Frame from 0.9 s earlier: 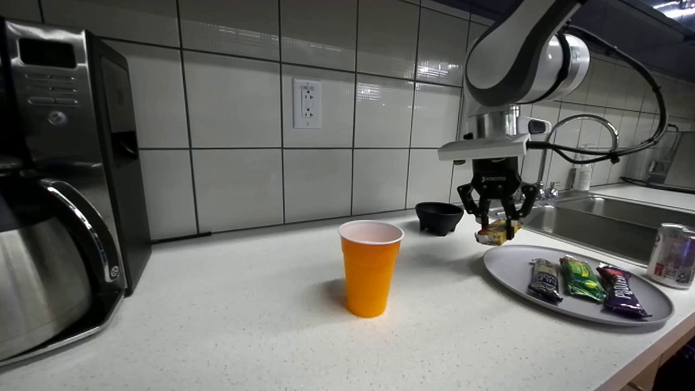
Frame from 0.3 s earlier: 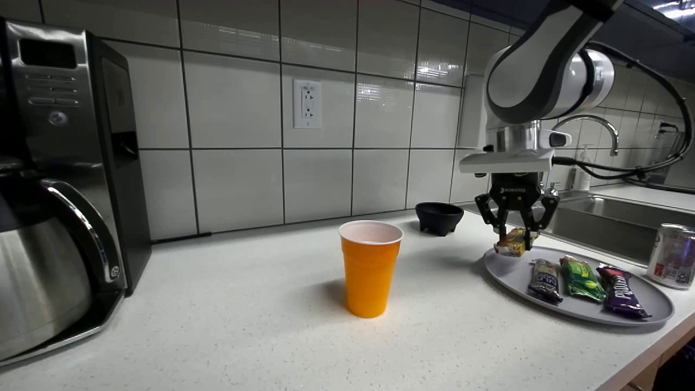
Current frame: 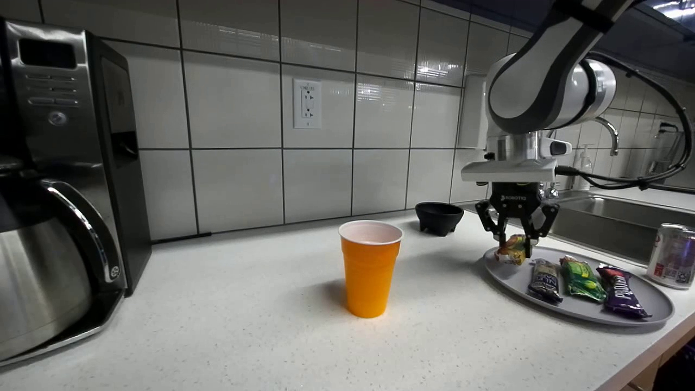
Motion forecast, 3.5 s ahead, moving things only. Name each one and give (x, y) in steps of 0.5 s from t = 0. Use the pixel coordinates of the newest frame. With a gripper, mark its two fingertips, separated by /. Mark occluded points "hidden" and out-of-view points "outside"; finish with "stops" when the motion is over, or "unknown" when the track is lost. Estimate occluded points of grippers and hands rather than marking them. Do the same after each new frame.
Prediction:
gripper: (528, 256)/(505, 253) (525, 262)/(503, 259) (528, 264)/(502, 260) (543, 254)/(491, 248) (549, 241)/(494, 237) (557, 237)/(501, 234) (578, 227)/(522, 223) (612, 223)/(554, 222)

